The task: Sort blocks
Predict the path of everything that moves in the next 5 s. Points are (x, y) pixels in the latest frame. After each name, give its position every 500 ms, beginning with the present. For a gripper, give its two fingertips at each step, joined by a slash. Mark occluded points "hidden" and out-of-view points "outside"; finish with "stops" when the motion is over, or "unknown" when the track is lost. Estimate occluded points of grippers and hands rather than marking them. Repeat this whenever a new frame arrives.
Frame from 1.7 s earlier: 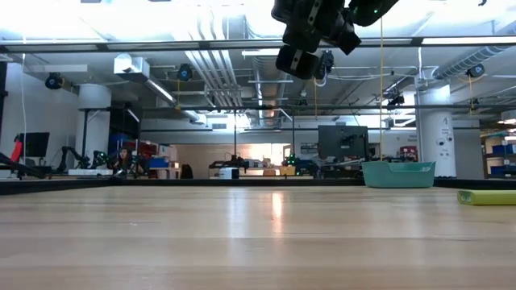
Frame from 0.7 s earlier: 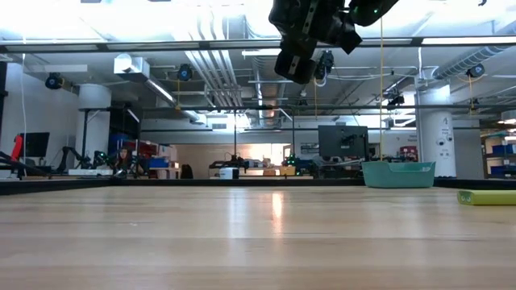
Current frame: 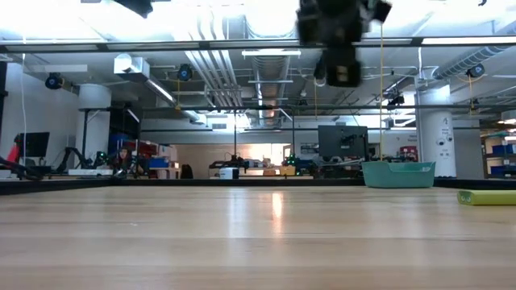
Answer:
yellow block: (492, 197) (492, 197) (492, 197) (492, 197) (492, 193) (498, 66) hidden hidden hidden hidden hidden
left gripper: (152, 9)/(146, 17) (173, 17)/(167, 27) (193, 26)/(189, 37) (214, 35)/(210, 48) stops
right gripper: outside outside outside (501, 196)/(472, 192) (492, 195)/(475, 190) (504, 56)/(489, 63) outside outside outside outside outside

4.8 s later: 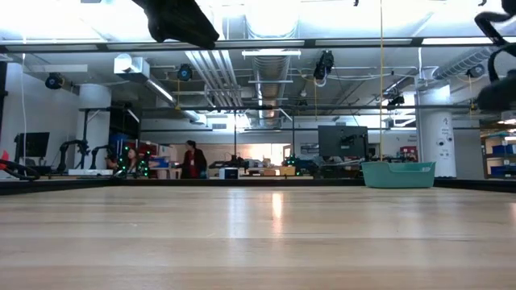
green block: hidden hidden hidden (481, 152) (368, 34) hidden hidden hidden hidden hidden hidden

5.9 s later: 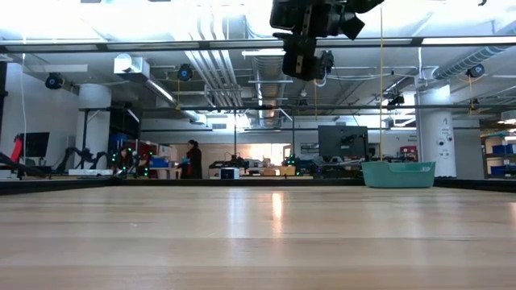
left gripper: outside outside outside outside outside outside outside outside (125, 25)/(135, 41) (138, 60)/(138, 76) (141, 82)/(141, 97)
right gripper: outside outside outside outside outside outside outside outside (433, 39)/(427, 45) (416, 62)/(410, 70) (408, 74)/(401, 83)

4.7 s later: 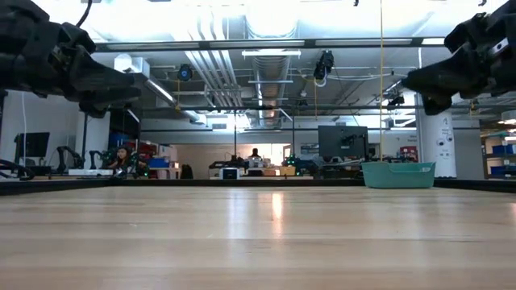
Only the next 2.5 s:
left gripper: (145, 78)/(140, 93) (139, 85)/(141, 99) (136, 91)/(142, 103) stops

